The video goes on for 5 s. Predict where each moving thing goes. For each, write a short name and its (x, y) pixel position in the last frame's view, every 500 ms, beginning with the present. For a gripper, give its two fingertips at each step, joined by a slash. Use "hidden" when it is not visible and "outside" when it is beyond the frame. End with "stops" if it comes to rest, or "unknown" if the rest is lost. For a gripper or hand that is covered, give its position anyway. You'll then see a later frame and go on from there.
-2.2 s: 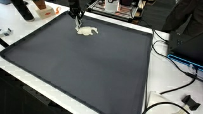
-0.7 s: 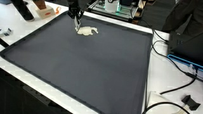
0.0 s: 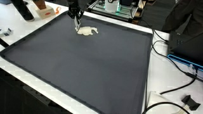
white dough scraper: (77, 23) (77, 23) (77, 23) (77, 23) (77, 23) (77, 23) (78, 23) (79, 21) (82, 18) (87, 15) (88, 15)
gripper: (78, 24)/(78, 24) (78, 24)/(78, 24) (78, 24)/(78, 24) (78, 24)/(78, 24) (78, 24)/(78, 24) (78, 24)/(78, 24) (78, 24)/(78, 24) (78, 24)/(78, 24) (84, 21)/(84, 21) (89, 17)/(90, 17) (90, 18)/(90, 18)

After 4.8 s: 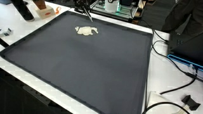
white dough scraper: (88, 15) (86, 16) (83, 18) (81, 19) (80, 19) (78, 17) (75, 16) (73, 16) (73, 18) (72, 16) (70, 14)
gripper: (90, 17)/(90, 17) (88, 19)/(89, 19) (85, 21)/(85, 21) (83, 22)/(83, 22) (82, 21)/(82, 21) (80, 20)/(81, 20) (76, 18)/(77, 18) (74, 19)/(74, 19) (72, 20)/(73, 20) (66, 14)/(67, 14) (71, 15)/(71, 16)

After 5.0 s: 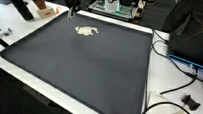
white dough scraper: (70, 14) (73, 15) (75, 16) (77, 17) (79, 16) (80, 13) (80, 10) (79, 7) (80, 10) (81, 19) (80, 24)
gripper: (71, 15)/(71, 16) (73, 16)/(74, 17) (75, 17)/(75, 18) (77, 18)/(77, 19) (79, 18)/(79, 18) (80, 16)/(80, 16) (81, 11)/(81, 11) (80, 9)/(81, 9) (82, 13)/(82, 13) (83, 22)/(83, 22) (81, 26)/(81, 26)

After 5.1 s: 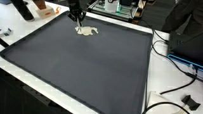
white dough scraper: (79, 25) (79, 27) (79, 29) (79, 30) (79, 29) (79, 27) (79, 25) (79, 25) (79, 27) (78, 30) (78, 31)
gripper: (81, 27)/(81, 26) (80, 29)/(81, 29) (80, 31)/(81, 31) (80, 32)/(80, 32) (79, 31)/(80, 31) (79, 29)/(80, 29) (80, 27)/(80, 27) (80, 27)/(80, 27) (80, 29)/(80, 29) (79, 32)/(79, 32) (79, 35)/(79, 35)

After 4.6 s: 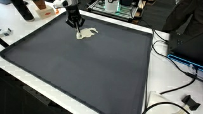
white dough scraper: (78, 30) (78, 31) (78, 31) (77, 30) (77, 30) (77, 32) (78, 35) (78, 35) (77, 34) (76, 32) (78, 27)
gripper: (79, 32)/(79, 32) (79, 35)/(79, 35) (78, 34)/(79, 33) (77, 31)/(78, 31) (78, 32)/(78, 32) (78, 34)/(79, 34) (79, 38)/(79, 38) (79, 40)/(79, 40) (78, 40)/(78, 40) (77, 36)/(78, 36) (75, 29)/(75, 29)

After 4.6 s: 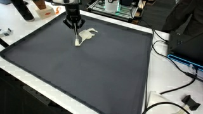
white dough scraper: (76, 32) (78, 26) (80, 20) (81, 14) (84, 13) (86, 13) (87, 12) (87, 12) (85, 17) (82, 21) (81, 23)
gripper: (76, 34)/(77, 34) (75, 28)/(75, 28) (77, 21)/(78, 21) (82, 16)/(82, 16) (82, 15)/(83, 15) (85, 15)/(85, 15) (90, 13)/(90, 13) (89, 15)/(90, 15) (87, 21)/(88, 21) (85, 25)/(85, 24) (83, 26)/(84, 26)

